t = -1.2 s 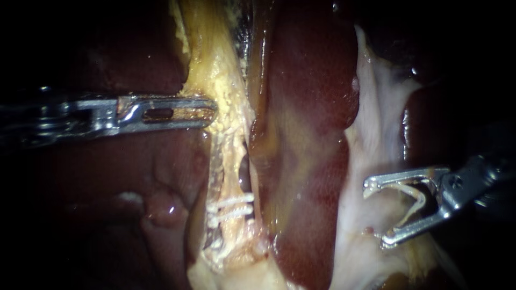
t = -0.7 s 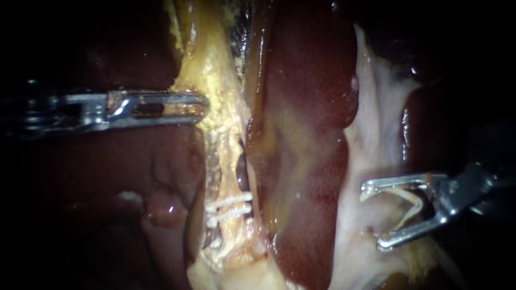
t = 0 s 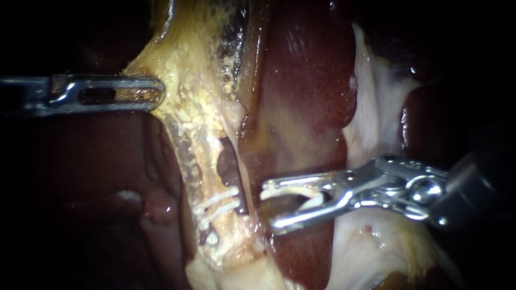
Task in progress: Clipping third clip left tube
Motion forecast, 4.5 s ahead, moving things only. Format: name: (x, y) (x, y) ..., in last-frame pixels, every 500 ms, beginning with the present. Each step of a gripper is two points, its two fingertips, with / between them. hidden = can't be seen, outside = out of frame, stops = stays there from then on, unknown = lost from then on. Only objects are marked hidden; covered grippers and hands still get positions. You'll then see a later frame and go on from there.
white surgical clip: (293, 202) (257, 189) (240, 178) (234, 182) (229, 189) (222, 194) (215, 197) (208, 201) (198, 197) (188, 187)
right gripper: (263, 187)/(271, 227) (232, 177)/(237, 211) (218, 168)/(218, 199) (212, 172)/(211, 204) (207, 178)/(207, 214) (202, 182)/(201, 220) (195, 186)/(193, 224) (189, 189)/(185, 227) (180, 186)/(174, 220) (170, 180)/(161, 205)

